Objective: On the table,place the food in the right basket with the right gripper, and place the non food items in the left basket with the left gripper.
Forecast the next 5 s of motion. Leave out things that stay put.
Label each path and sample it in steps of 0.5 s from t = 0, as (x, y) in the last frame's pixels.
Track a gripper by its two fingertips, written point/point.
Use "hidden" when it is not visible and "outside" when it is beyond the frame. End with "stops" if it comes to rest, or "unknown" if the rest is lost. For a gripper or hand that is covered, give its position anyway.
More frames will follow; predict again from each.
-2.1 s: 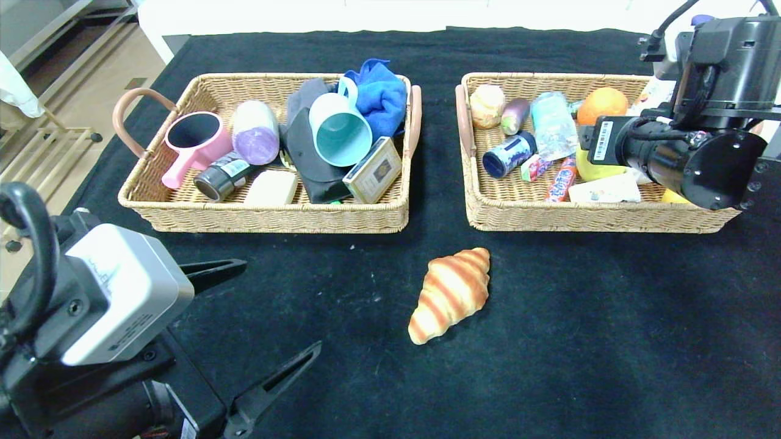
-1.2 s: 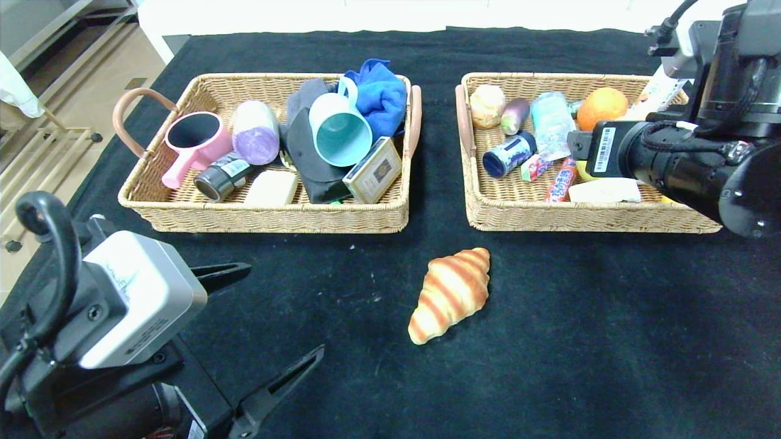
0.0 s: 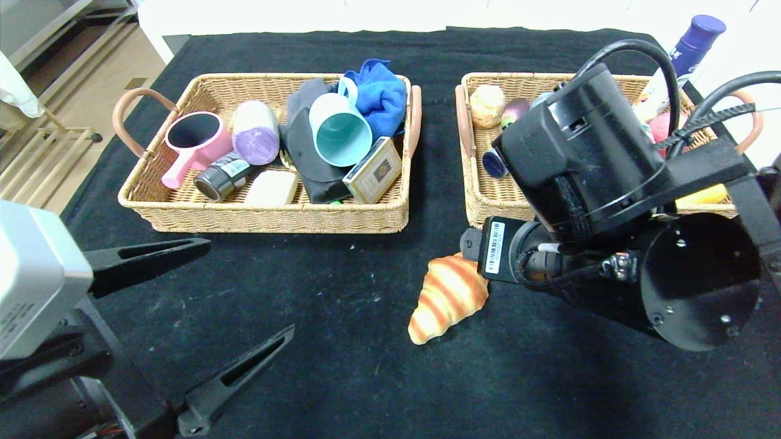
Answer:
striped croissant: (451, 293) (451, 293) (451, 293) (451, 293) (451, 293) (450, 294) (452, 296) (482, 287) (559, 247) (607, 209) (650, 171)
robot's left gripper: (208, 247)/(285, 332) (173, 230)/(257, 321) (163, 231)/(246, 330) (157, 231)/(240, 335) (157, 232)/(241, 337) (160, 235)/(242, 340) (161, 236)/(243, 341) (166, 240)/(244, 356) (169, 243)/(246, 359) (173, 246)/(249, 361) (177, 248)/(252, 362)
robot's right gripper: (466, 241)/(548, 255) (432, 247)/(509, 264) (427, 256)/(499, 274) (423, 268)/(493, 285) (435, 276)/(477, 286) (441, 279)/(473, 286) (442, 279)/(474, 286) (468, 262)/(506, 265) (540, 229)/(579, 225) (618, 190)/(658, 182) (666, 150)/(704, 139)

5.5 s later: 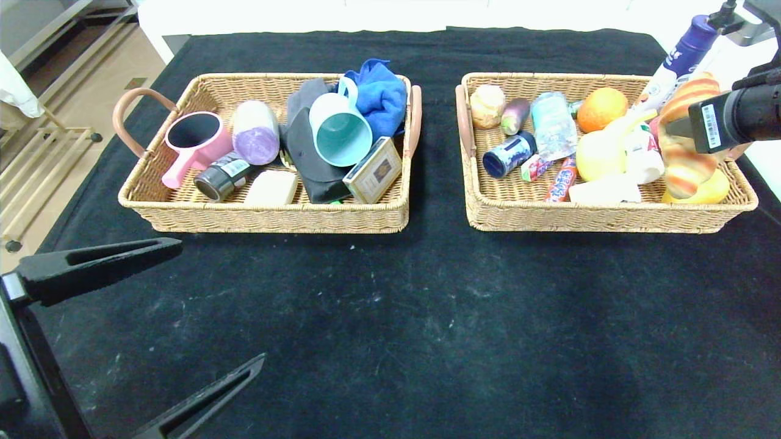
striped croissant: (689, 135) (676, 141) (674, 143) (657, 159) stops
robot's left gripper: (182, 250)/(256, 363) (186, 252)/(259, 365) (187, 253)/(260, 365) (189, 254)/(261, 366) (181, 247)/(257, 351) (45, 226)/(147, 304) outside outside outside outside outside
robot's right gripper: (673, 127)/(710, 116) (652, 136)/(699, 121) (644, 140)/(709, 118) (641, 141)/(713, 117) (652, 149)/(730, 124) (743, 211)/outside outside outside outside outside outside

